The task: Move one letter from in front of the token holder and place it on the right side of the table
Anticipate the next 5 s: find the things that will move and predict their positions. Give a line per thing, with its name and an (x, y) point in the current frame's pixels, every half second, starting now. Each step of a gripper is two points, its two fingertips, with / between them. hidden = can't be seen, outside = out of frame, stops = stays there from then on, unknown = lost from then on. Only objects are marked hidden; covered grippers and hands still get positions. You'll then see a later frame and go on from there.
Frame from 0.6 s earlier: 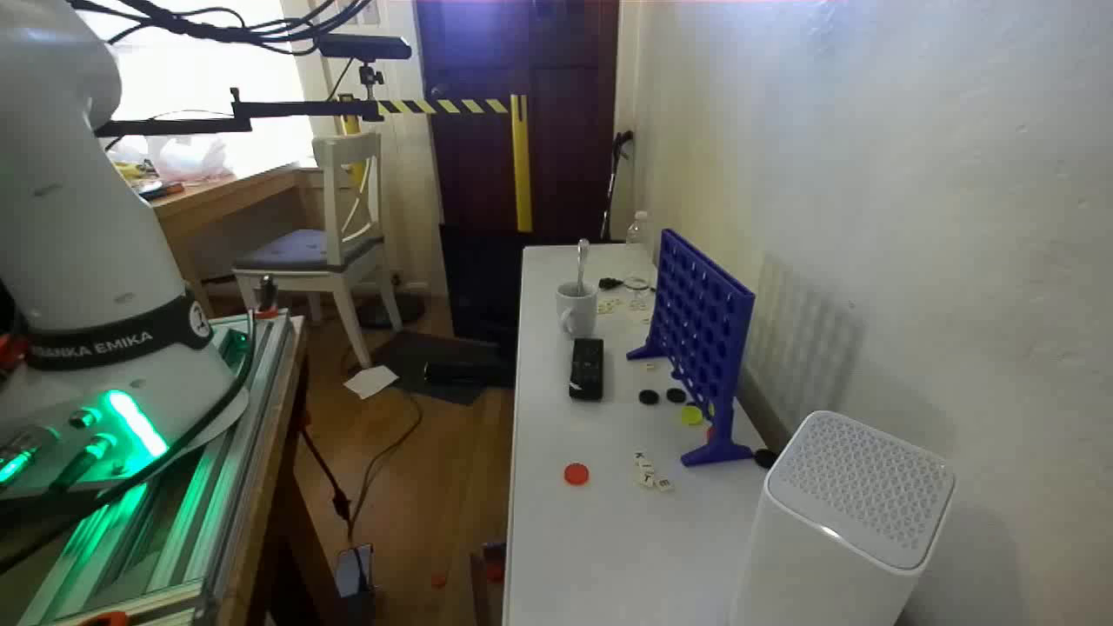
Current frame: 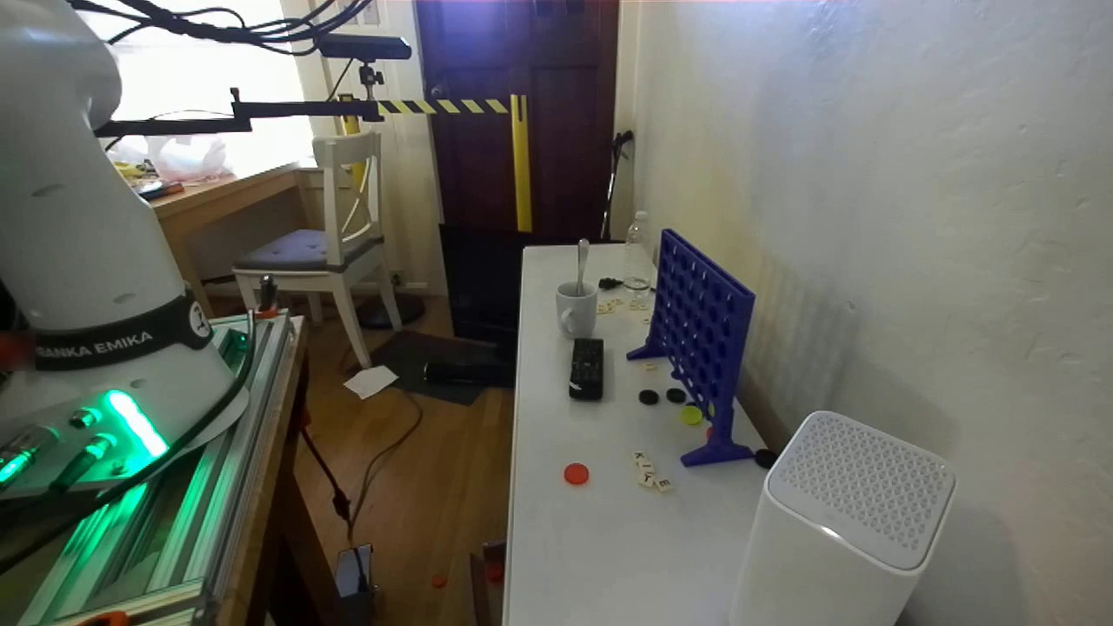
gripper: (577, 12)/(549, 16) (589, 108)/(568, 97) (526, 227)/(519, 201) (525, 237)/(520, 210) (530, 319)/(536, 290) (591, 366)/(591, 355) (616, 390)/(616, 390) (630, 402)/(630, 401) (654, 442)/(654, 442) (667, 454)/(667, 454) (652, 453)/(652, 453)

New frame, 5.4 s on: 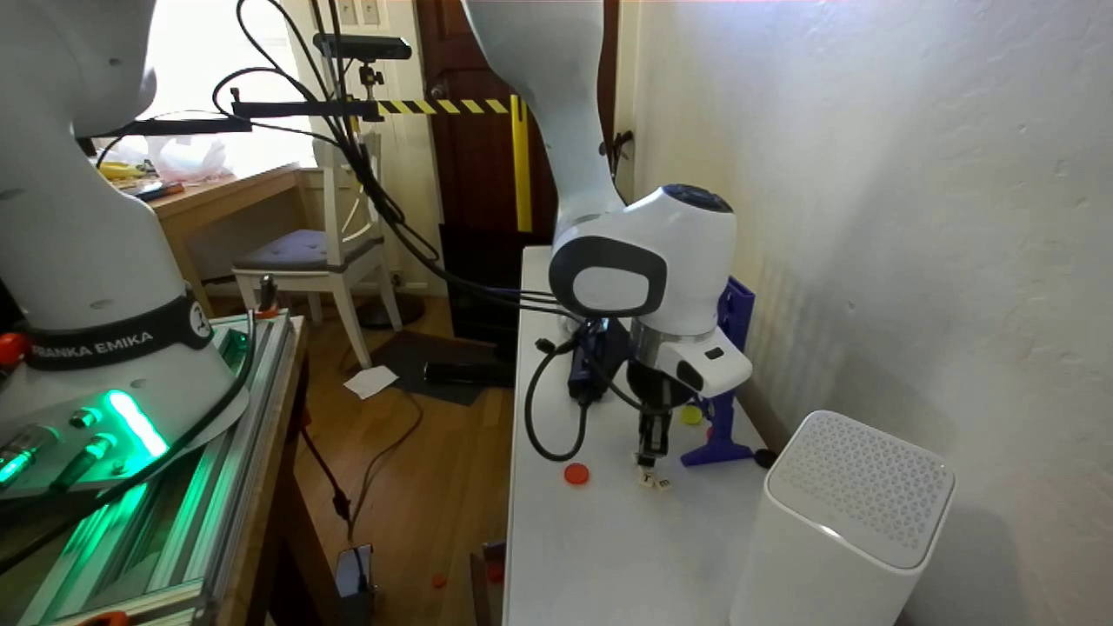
white letter tile: (645, 468) (648, 468) (639, 458) (620, 459) (597, 465) (584, 478) (599, 506) (616, 558) (632, 596) stops
gripper: (646, 463)/(646, 463) (652, 468)/(652, 468) (642, 459)/(642, 459) (631, 455)/(631, 454) (605, 464)/(606, 463) (592, 480)/(592, 480) (608, 502)/(608, 501) (618, 558)/(619, 557) (618, 607)/(635, 599) (577, 578)/(636, 550) (580, 488)/(634, 440)

